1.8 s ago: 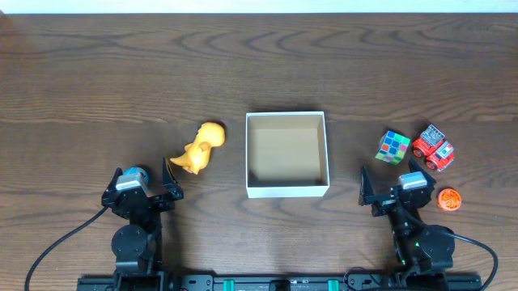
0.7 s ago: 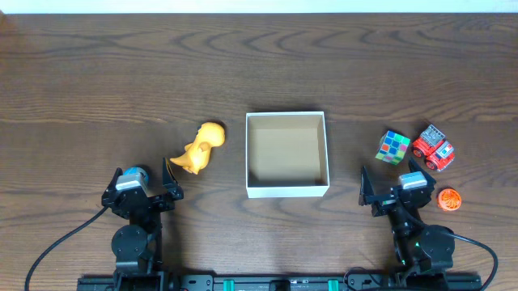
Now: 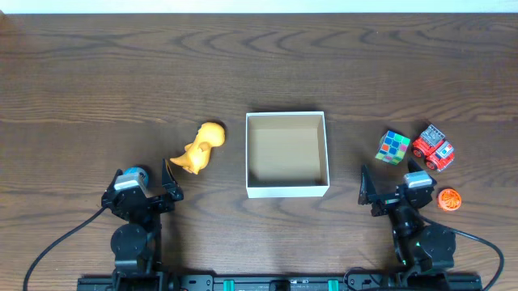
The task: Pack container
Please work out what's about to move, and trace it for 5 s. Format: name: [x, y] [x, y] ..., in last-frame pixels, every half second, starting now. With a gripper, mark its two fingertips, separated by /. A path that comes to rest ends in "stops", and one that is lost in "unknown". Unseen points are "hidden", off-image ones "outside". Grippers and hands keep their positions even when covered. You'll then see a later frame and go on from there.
multicolored puzzle cube: [393, 147] [393, 147] [393, 147] [392, 147] [392, 148] [392, 148] [390, 149] [389, 151] [352, 129] [307, 128] [301, 138]
robot's left gripper: [120, 171]/[163, 161] [111, 155]/[157, 145] [110, 141]/[157, 131] stops
robot's right gripper: [364, 166]/[407, 159] [372, 140]/[417, 137] [384, 124]/[425, 137] [391, 136]/[427, 155] [378, 133]/[412, 151] [375, 133]/[409, 150] [380, 141]/[402, 151] [382, 142]/[401, 151] [354, 103]/[377, 107] [287, 123]/[310, 120] [290, 134]/[311, 133]

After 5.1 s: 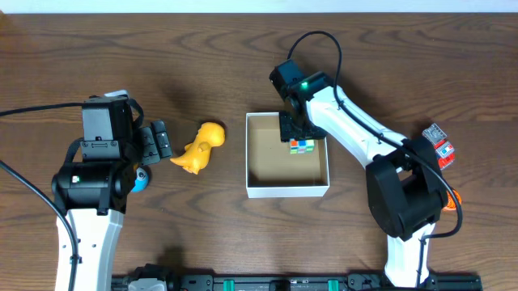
robot's right gripper: [290, 136]/[311, 135] [286, 137]/[316, 135] [308, 103]/[346, 105] [429, 95]/[475, 104] [435, 118]/[478, 122] [422, 135]/[461, 134] [421, 139]/[459, 139] [414, 156]/[449, 152] [416, 153]/[446, 150] [419, 150]/[443, 150] [418, 149]/[442, 149]

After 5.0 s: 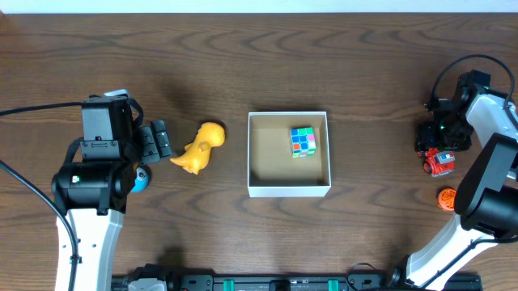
red toy fire truck: [437, 155] [428, 137] [384, 120] [304, 115] [287, 131] [276, 142] [275, 148] [275, 147] [272, 144] stops
robot's right gripper: [418, 149]/[442, 149] [418, 135]/[443, 137] [374, 100]/[402, 103] [277, 101]/[306, 101] [267, 118]/[294, 121] [262, 129]/[288, 133] [263, 138]/[288, 143] [261, 136]/[286, 141] [254, 130]/[291, 138] [266, 129]/[266, 129] [259, 132]/[259, 132]

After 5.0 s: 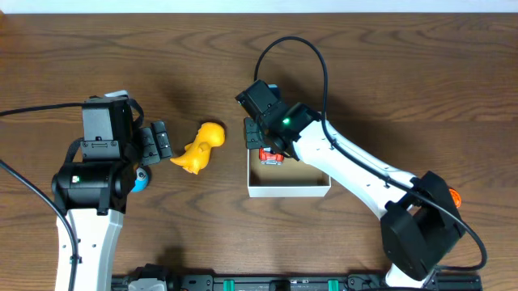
red toy fire truck: [271, 143] [271, 143] [277, 143] [280, 141] stops
robot's right gripper: [259, 132]/[259, 132] [260, 136]/[260, 136] [264, 138]/[264, 138] [268, 134]/[270, 133] [265, 135]/[269, 135] [265, 137]/[265, 137] [268, 138]/[268, 138] [268, 138]/[272, 137] [262, 140]/[272, 139] [258, 141]/[271, 139] [262, 140]/[262, 140]

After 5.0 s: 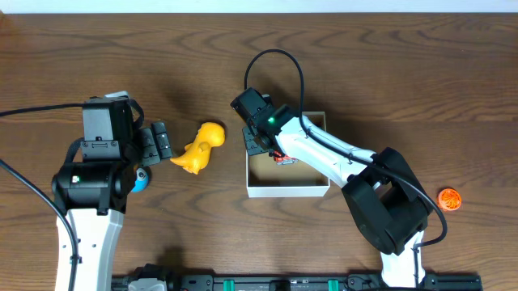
blue toy ball: [136, 179] [136, 179] [136, 179] [136, 179] [136, 179] [136, 179] [137, 179] [138, 180] [142, 169] [147, 142] [214, 134]
robot's left gripper: [110, 143]/[157, 133] [110, 143]/[157, 133] [115, 149]/[162, 145] [99, 170]/[144, 157] [115, 170]/[154, 159] [115, 179]/[153, 167] [118, 180]/[154, 168] [125, 181]/[149, 172] [131, 180]/[144, 176] [139, 138]/[153, 136] [232, 105]/[246, 108]
robot's right gripper: [262, 140]/[262, 140] [262, 116]/[264, 115] [350, 74]/[397, 83] [384, 97]/[425, 116] [382, 103]/[422, 121] stops

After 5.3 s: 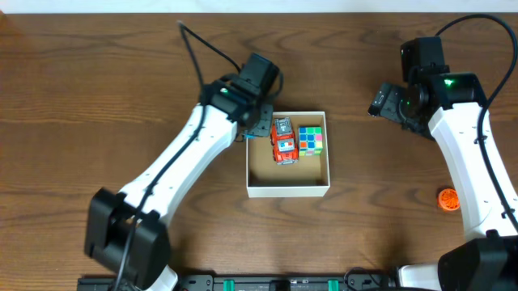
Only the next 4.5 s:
multicolored puzzle cube: [310, 141] [306, 141] [299, 145] [295, 150] stops
red toy fire truck: [284, 141] [282, 140] [277, 142] [272, 144] stops
blue toy ball: [253, 129] [256, 135] [252, 141] [246, 141] stops
white open cardboard box: [287, 154] [283, 154] [273, 156] [266, 158] stops
robot's left gripper: [246, 120]/[258, 122] [257, 128]/[268, 130] [243, 130]/[270, 137] [240, 126]/[269, 132] [227, 105]/[262, 112] [115, 110]/[157, 100] [90, 131]/[129, 113] stops
robot's right gripper: [382, 107]/[422, 125] [382, 108]/[422, 126] [382, 109]/[422, 127] [382, 109]/[422, 127] [382, 109]/[423, 126] [408, 121]/[449, 143] [449, 166]/[478, 201] [448, 178]/[470, 213] [441, 187]/[458, 214] [444, 192]/[455, 209]

